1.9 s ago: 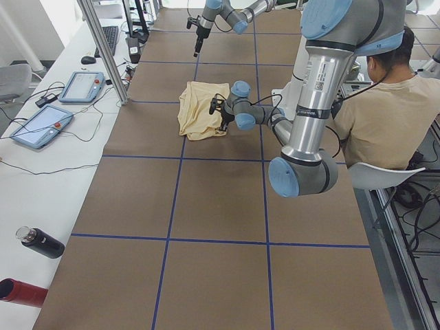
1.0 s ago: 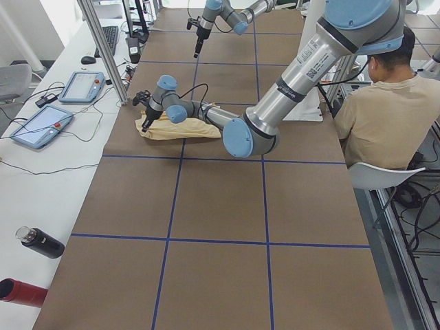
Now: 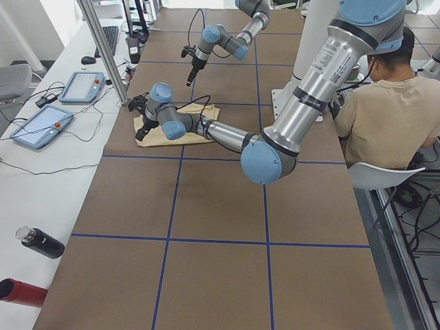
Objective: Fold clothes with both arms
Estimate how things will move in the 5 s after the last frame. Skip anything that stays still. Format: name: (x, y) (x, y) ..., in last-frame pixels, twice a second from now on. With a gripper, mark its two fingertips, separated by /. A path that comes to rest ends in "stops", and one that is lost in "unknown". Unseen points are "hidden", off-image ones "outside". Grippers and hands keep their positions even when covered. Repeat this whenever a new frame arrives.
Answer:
pale yellow shirt: (177, 125) (177, 125) (177, 125) (177, 125) (177, 125) (185, 119) (195, 113) (203, 108) stops
robot's left gripper: (140, 140)/(152, 128) (144, 141)/(156, 129) (147, 142)/(158, 130) (147, 142)/(158, 130) stops
robot's right gripper: (188, 85)/(192, 78) (190, 100)/(194, 93) (190, 103)/(193, 98) (190, 105)/(193, 100) (192, 106)/(193, 103) (193, 104)/(193, 104) (206, 99)/(206, 99) (220, 90)/(220, 90) (221, 88)/(221, 88) (221, 87)/(221, 87) (214, 88)/(215, 83)

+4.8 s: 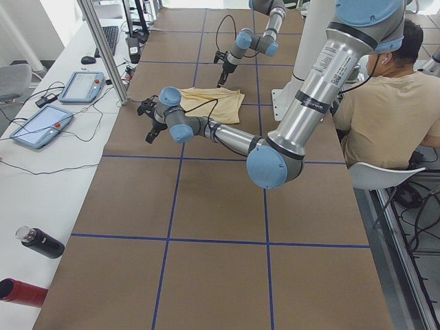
robot's left gripper: (150, 142)/(161, 130) (150, 142)/(161, 130) (150, 142)/(161, 129) (150, 142)/(161, 129) (151, 142)/(162, 130) (151, 142)/(162, 130) (152, 142)/(162, 130) (153, 139)/(163, 126) (176, 114)/(183, 99) (209, 116)/(212, 102) (228, 122)/(229, 110)
robot's right gripper: (218, 87)/(218, 85) (210, 94)/(212, 85) (208, 98)/(209, 92) (207, 100)/(208, 96) (207, 97)/(207, 96) (207, 87)/(207, 87) (207, 84)/(207, 82) (205, 85)/(206, 77) (210, 75)/(211, 69) (214, 67)/(216, 61) (215, 67)/(216, 61)

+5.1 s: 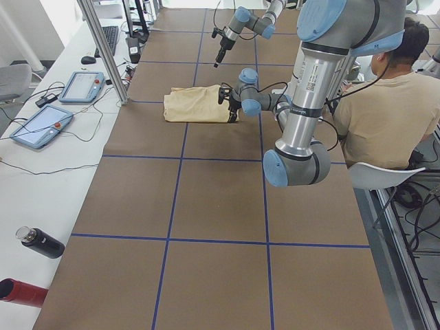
robot's left gripper: (229, 122)/(229, 110) (232, 122)/(233, 113) (234, 121)/(235, 114) (234, 120)/(235, 117) stops
robot's right gripper: (215, 67)/(216, 61) (215, 67)/(216, 62) (215, 68)/(217, 62) (215, 68)/(217, 62) (215, 72)/(217, 66) (197, 81)/(199, 72) (183, 89)/(184, 83) (183, 92)/(183, 88) (187, 90)/(187, 87) (188, 91)/(188, 87) (190, 92)/(189, 90)

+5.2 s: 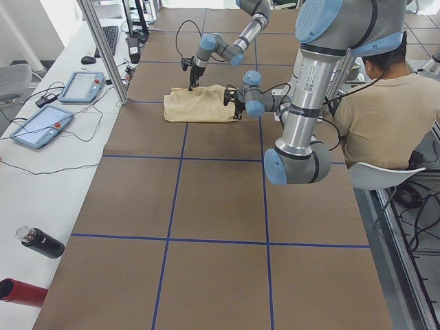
pale yellow shirt: (203, 105) (203, 104) (202, 104) (202, 104) (202, 104) (202, 104) (202, 104) (202, 104) (202, 103) (202, 103) (212, 102)
robot's left gripper: (235, 118)/(235, 118) (235, 119)/(235, 118) (235, 118)/(235, 118) (235, 118)/(235, 118) (235, 118)/(235, 118) (235, 118)/(235, 118) (235, 118)/(235, 117) (235, 118)/(235, 117) (235, 117)/(235, 117) (235, 115)/(235, 115) (240, 99)/(240, 98)
robot's right gripper: (190, 91)/(190, 91) (190, 88)/(190, 88) (192, 85)/(192, 84) (197, 84)/(198, 79) (220, 88)/(225, 81) (232, 93)/(236, 89) (235, 96)/(239, 92) (235, 96)/(239, 93) (237, 95)/(237, 95) (234, 93)/(235, 93) (236, 82)/(237, 82)

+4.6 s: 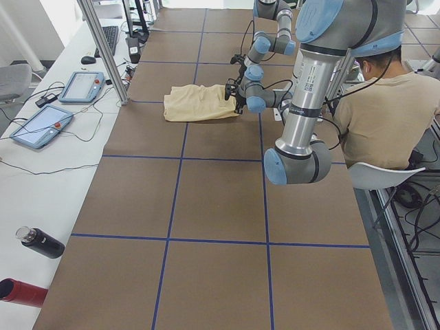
pale yellow shirt: (202, 103) (216, 101) (228, 99) (225, 103) (222, 106) (218, 107) stops
robot's left gripper: (236, 112)/(236, 112) (243, 92)/(243, 92) (256, 84)/(256, 84) (238, 99)/(238, 99) (221, 106)/(221, 106) (208, 109)/(208, 109) (203, 111)/(203, 111) (198, 114)/(200, 106) (189, 120)/(196, 109) stops
robot's right gripper: (233, 91)/(233, 91) (241, 78)/(242, 77) (254, 66)/(254, 66) (226, 76)/(226, 76) (208, 86)/(209, 86) (205, 88)/(205, 88) (205, 88)/(205, 88) (203, 89)/(205, 86) (207, 92)/(211, 84) (214, 102)/(216, 93) (204, 102)/(206, 92)

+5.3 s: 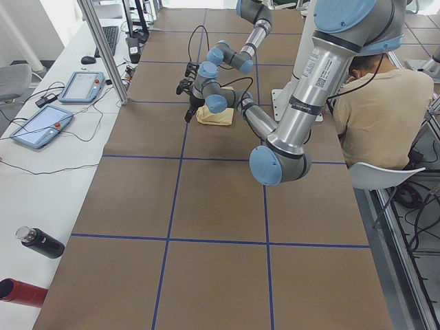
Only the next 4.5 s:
robot's left gripper: (187, 122)/(195, 110) (188, 122)/(196, 111) (194, 126)/(201, 114) (196, 144)/(205, 131) (180, 182)/(196, 169) (187, 229)/(201, 209) (191, 243)/(203, 221) (202, 245)/(211, 221) (201, 241)/(211, 218) (205, 245)/(214, 221)
robot's right gripper: (192, 99)/(194, 89) (183, 92)/(186, 82) (185, 68)/(187, 59) (198, 35)/(198, 27) (215, 12)/(213, 5) (231, 5)/(231, 0) (232, 5)/outside (233, 8)/(231, 2) stops

